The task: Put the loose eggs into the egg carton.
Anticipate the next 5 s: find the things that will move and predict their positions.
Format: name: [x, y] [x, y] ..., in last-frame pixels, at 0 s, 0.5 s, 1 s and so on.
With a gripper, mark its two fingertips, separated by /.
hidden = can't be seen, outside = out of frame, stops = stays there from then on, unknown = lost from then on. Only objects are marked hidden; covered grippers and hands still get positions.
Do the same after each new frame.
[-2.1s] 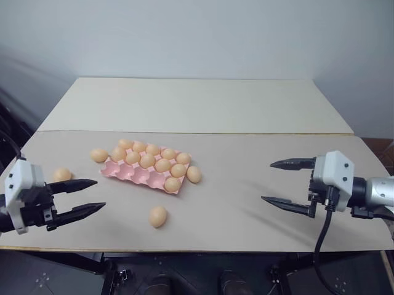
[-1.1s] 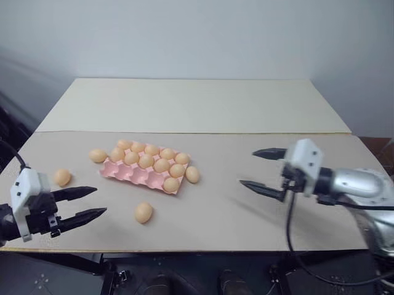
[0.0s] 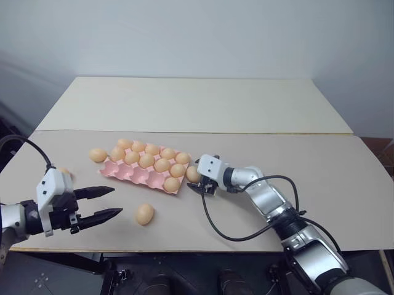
light brown egg: [193, 175] [198, 164] [180, 162] [150, 169] [148, 176] [153, 180] stops
light brown egg: [63, 176] [60, 177] [57, 179] stops
left gripper: [115, 189]/[123, 209] [101, 190]/[111, 209] [90, 193]/[101, 212] [87, 196]/[98, 215] [86, 195]/[98, 213] [84, 194]/[96, 213] [75, 203]/[85, 223] [77, 201]/[87, 221] stops
right gripper: [195, 162]/[187, 184] [200, 156]/[193, 172] [183, 154]/[175, 171] [153, 159]/[145, 178] [147, 155]/[139, 180] [163, 156]/[155, 185] [204, 177]/[199, 209] [177, 184]/[172, 216] [150, 191]/[144, 222] [136, 201]/[132, 230] [137, 208]/[131, 227]

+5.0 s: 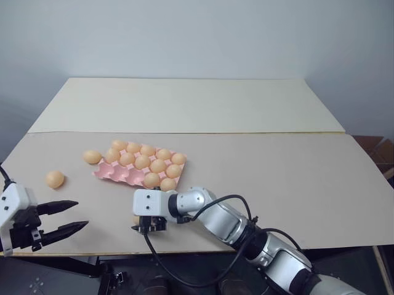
light brown egg: [142, 216] [142, 201] [142, 183] [142, 165] [137, 167] [133, 172] [129, 176] [132, 176] [135, 175] stops
left gripper: [79, 203]/[89, 221] [78, 201]/[89, 220] [78, 201]/[89, 219] [78, 200]/[89, 218] [78, 199]/[89, 217] [79, 199]/[89, 216] [79, 198]/[90, 216] [74, 196]/[87, 213] [68, 197]/[83, 213] [55, 179]/[75, 189] [53, 171]/[74, 174]
right gripper: [137, 208]/[131, 227] [138, 192]/[131, 210] [140, 174]/[131, 191] [141, 157]/[130, 171] [135, 154]/[126, 173] [128, 153]/[119, 177] [121, 152]/[113, 181] [142, 153]/[135, 185] [177, 160]/[172, 193] [189, 162]/[183, 193] [194, 162]/[187, 191]

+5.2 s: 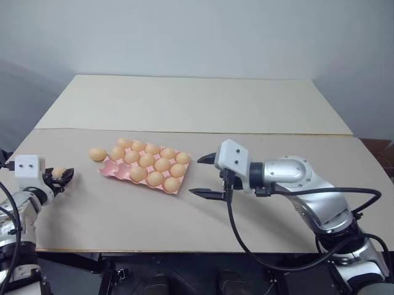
light brown egg: [60, 175] [79, 169] [101, 161] [122, 153] [123, 160] [122, 166] [123, 168] [124, 168] [124, 168] [126, 168] [130, 168]
left gripper: [52, 168]/[73, 168] [74, 162]/[94, 165] [98, 153]/[115, 159] [122, 144]/[135, 153] [113, 148]/[127, 158] [100, 151]/[115, 163] [84, 158]/[100, 169] [76, 154]/[96, 163] [68, 150]/[91, 157] [82, 147]/[104, 155] [90, 147]/[110, 155]
right gripper: [196, 162]/[188, 190] [201, 158]/[190, 186] [204, 153]/[191, 180] [208, 149]/[192, 175] [209, 149]/[193, 175] [208, 150]/[193, 176] [205, 152]/[191, 180] [204, 157]/[191, 186] [203, 162]/[191, 191] stops

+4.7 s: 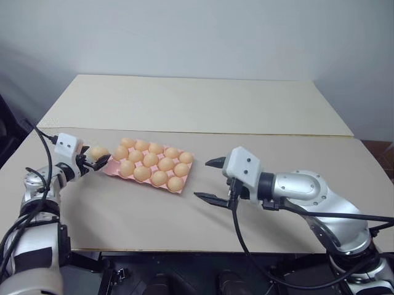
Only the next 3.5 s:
light brown egg: [142, 173] [146, 173] [147, 173] stops
light brown egg: [99, 154] [93, 153] [86, 152] [79, 151] [99, 154] [114, 159] [118, 165] [120, 165]
left gripper: [90, 146]/[111, 154] [88, 146]/[107, 154] [84, 145]/[100, 152] [80, 143]/[94, 150] [102, 146]/[112, 155] [116, 147]/[125, 160] [109, 146]/[121, 164] [92, 156]/[103, 179]
right gripper: [205, 164]/[193, 192] [206, 163]/[194, 191] [206, 162]/[194, 191] [207, 162]/[195, 191] [207, 161]/[194, 189] [208, 160]/[194, 188] [211, 161]/[199, 190] [224, 165]/[212, 194]

